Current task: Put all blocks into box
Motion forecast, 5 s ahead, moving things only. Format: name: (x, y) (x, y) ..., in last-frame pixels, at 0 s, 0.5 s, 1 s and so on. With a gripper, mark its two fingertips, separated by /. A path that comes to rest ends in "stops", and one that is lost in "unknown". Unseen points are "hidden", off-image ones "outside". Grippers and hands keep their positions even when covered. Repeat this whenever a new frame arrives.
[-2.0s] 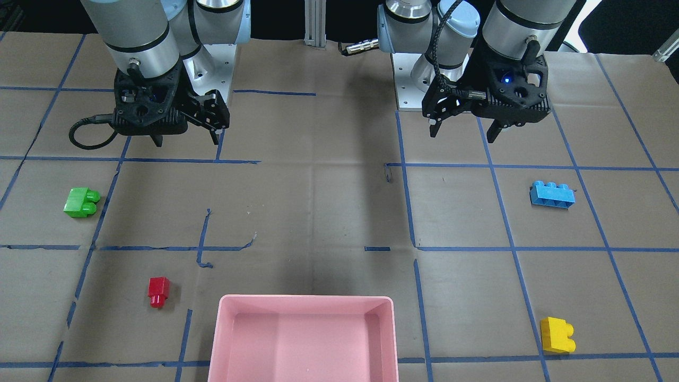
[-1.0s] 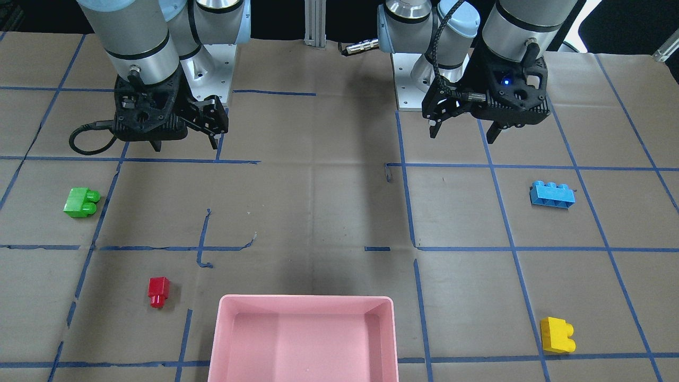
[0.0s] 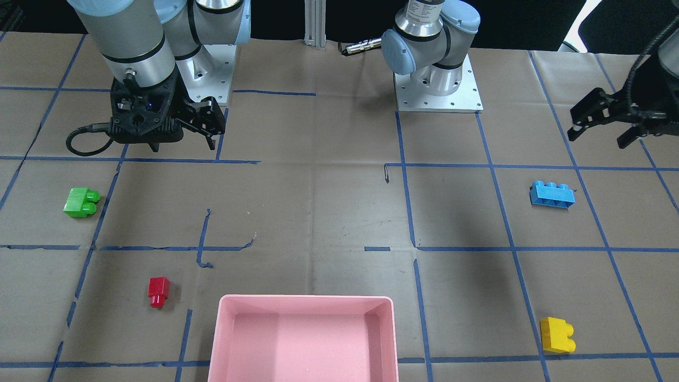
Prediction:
green block: (82, 203) (82, 203) (82, 203) (82, 203) (82, 203) (82, 203) (79, 203) (67, 206) (36, 212) (118, 263) (232, 323)
robot's left gripper: (615, 145)/(569, 139) (647, 130)/(605, 121) (645, 135)/(606, 112) (635, 144)/(612, 109) (615, 162)/(607, 128) (586, 180)/(581, 149) (565, 194)/(560, 164) (557, 206)/(550, 177) (549, 209)/(541, 182) (553, 204)/(544, 178) (556, 203)/(546, 177)
robot's right gripper: (211, 149)/(161, 151) (139, 154)/(86, 159) (65, 160)/(15, 164) (82, 183)/(38, 185) (95, 195)/(55, 195) (101, 200)/(63, 200) (102, 203)/(67, 204) (98, 204)/(73, 204) (60, 212)/(29, 213) (99, 245)/(61, 252) (255, 306)/(220, 320)

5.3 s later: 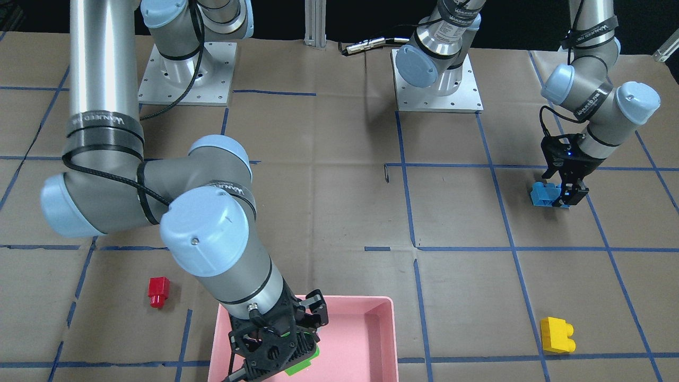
red block: (158, 292) (158, 292) (158, 292) (158, 292) (158, 292) (158, 292) (158, 292) (158, 293) (157, 295) (166, 310) (206, 333)
blue block: (552, 194) (552, 194) (559, 195) (584, 198) (605, 204) (591, 229) (513, 286) (435, 335) (364, 371) (355, 372) (357, 368)
robot's left gripper: (553, 204)/(544, 179) (550, 205)/(543, 182) (553, 203)/(547, 186) (579, 210)/(570, 191) (614, 215)/(599, 193) (602, 242)/(578, 216) (531, 290)/(499, 266) (444, 336)/(411, 321) (379, 360)/(347, 352) (373, 367)/(331, 359) (421, 362)/(364, 353)
robot's right gripper: (312, 334)/(280, 350) (333, 339)/(291, 361) (284, 328)/(231, 349) (174, 311)/(116, 321) (173, 308)/(124, 314) (174, 298)/(130, 301) (181, 287)/(141, 289) (179, 290)/(152, 291) (171, 293)/(155, 295) (147, 298)/(128, 302) (137, 304)/(115, 311)

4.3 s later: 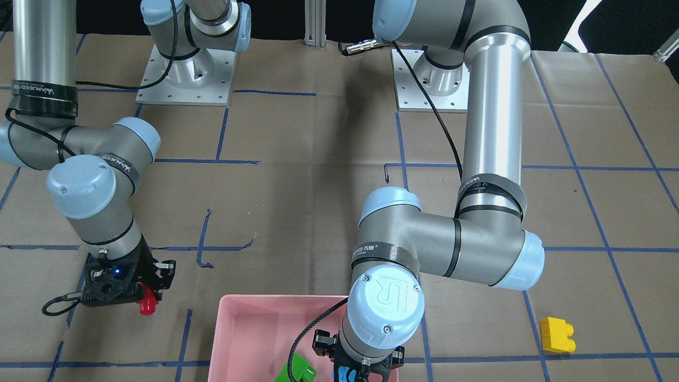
red block: (147, 299) (187, 322) (227, 345) (267, 362) (305, 365) (324, 343) (337, 323) stops
blue block: (354, 374) (356, 370) (357, 366) (359, 363) stops
yellow block: (557, 335) (557, 335) (557, 335) (557, 335) (557, 335) (557, 335) (557, 335) (557, 333) (558, 332) (560, 330) (573, 327)
robot's left gripper: (368, 363)/(337, 356) (388, 367)/(335, 358) (487, 358)/(428, 348) (602, 341)/(549, 333) (610, 330)/(564, 323) (587, 345)/(545, 338) (572, 347)/(534, 341) (569, 345)/(535, 339) (561, 342)/(544, 339) (563, 339)/(558, 337) (576, 338)/(573, 337)
robot's right gripper: (161, 296)/(144, 298) (129, 302)/(108, 309) (187, 313)/(167, 322) (289, 362)/(270, 374) (318, 363)/outside (325, 352)/outside (277, 314)/(228, 338) (232, 202)/(179, 215) (224, 124)/(172, 127) (213, 108)/(163, 108) (203, 103)/(150, 102)

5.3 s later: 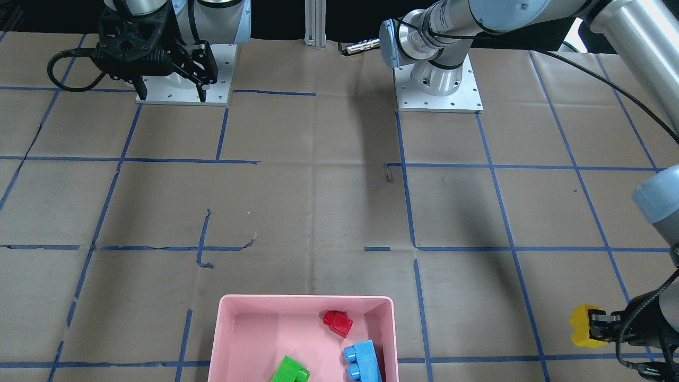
yellow block: (588, 326) (508, 332) (429, 338) (364, 346) (342, 359) (325, 369) stops
robot's left gripper: (593, 337)/(590, 336) (561, 339)/(557, 338) (438, 344)/(434, 343) (370, 355)/(366, 355) (364, 360)/(347, 361) (400, 343)/(348, 344) (493, 267)/(439, 261) (512, 186)/(459, 178) (501, 156)/(448, 149) (495, 147)/(442, 142) (496, 146)/(442, 141)

